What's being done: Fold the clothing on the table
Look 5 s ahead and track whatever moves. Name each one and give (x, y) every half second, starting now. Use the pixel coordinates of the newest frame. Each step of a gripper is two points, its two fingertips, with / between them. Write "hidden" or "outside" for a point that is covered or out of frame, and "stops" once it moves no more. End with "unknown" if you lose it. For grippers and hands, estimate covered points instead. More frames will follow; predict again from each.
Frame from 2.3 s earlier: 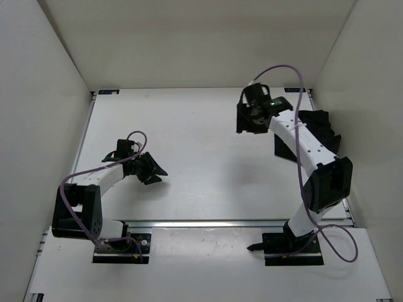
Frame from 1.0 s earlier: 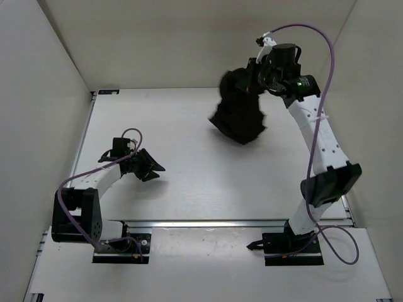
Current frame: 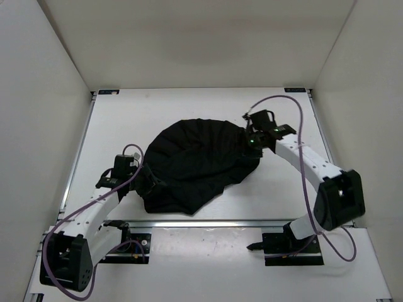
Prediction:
black pleated skirt: (195, 162) (196, 160) (199, 154) (219, 151) (236, 148) (231, 146) (221, 140) (216, 153) (214, 160) (210, 160) (220, 152)
robot's left gripper: (159, 191)/(168, 184) (154, 180)/(163, 172) (151, 180)/(159, 172) (156, 181)/(166, 174) (192, 152)/(203, 147) (209, 154)/(218, 150) (199, 146)/(199, 146) (167, 162)/(172, 159) (178, 186)/(185, 183) (186, 199)/(197, 195) (197, 175)/(197, 175)
robot's right gripper: (233, 159)/(242, 159) (204, 156)/(213, 155) (199, 135)/(199, 135) (265, 164)/(272, 168) (252, 147)/(262, 148) (244, 148)/(248, 147) (251, 139)/(251, 139) (259, 163)/(261, 164) (259, 176)/(266, 179) (260, 181)/(270, 186) (256, 182)/(256, 182)

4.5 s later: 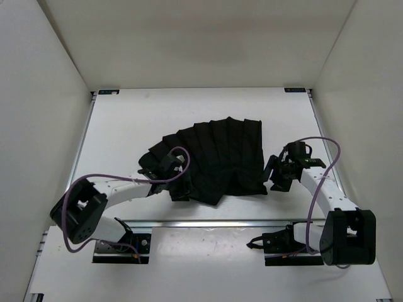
black pleated skirt: (210, 160) (220, 152) (200, 151) (193, 121) (197, 109) (201, 134) (205, 159) (205, 158) (206, 158) (205, 151) (203, 143)
robot's left gripper: (188, 199)/(199, 195) (195, 161)/(195, 161) (168, 121)/(168, 121) (173, 85)/(173, 85) (168, 171)/(170, 167) (169, 193)/(176, 187) (171, 201)/(177, 197) (170, 183)/(170, 183) (170, 187)/(170, 187) (165, 147)/(167, 140) (158, 143)/(163, 134)
robot's right gripper: (259, 182)/(269, 188) (256, 173)/(256, 173) (265, 129)/(265, 129) (235, 82)/(235, 82) (252, 163)/(258, 165) (252, 177)/(262, 180) (248, 189)/(252, 190) (248, 188)/(248, 188) (251, 190)/(251, 190) (248, 124)/(255, 127) (252, 152)/(258, 156)

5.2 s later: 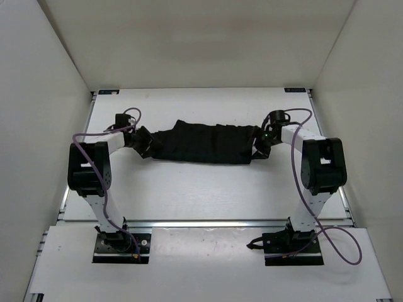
black pleated skirt: (203, 143) (218, 147) (213, 152) (196, 155) (195, 154) (195, 156) (192, 157) (191, 158) (187, 163) (201, 150) (201, 150)
robot's left gripper: (157, 154)/(164, 145) (182, 163)/(182, 163) (190, 170)/(190, 169) (186, 170)/(186, 169) (184, 172)/(184, 171) (180, 176)/(186, 168) (161, 183)/(173, 169) (151, 159)/(162, 144) (148, 156)/(158, 140) (148, 155)/(158, 140) (147, 165)/(161, 152)
robot's right gripper: (242, 152)/(250, 157) (264, 156)/(264, 156) (204, 140)/(204, 140) (188, 170)/(188, 170) (198, 158)/(198, 158) (180, 163)/(184, 161) (197, 157)/(199, 156) (185, 159)/(185, 159) (184, 174)/(184, 174) (207, 146)/(221, 147) (230, 148)/(245, 149)

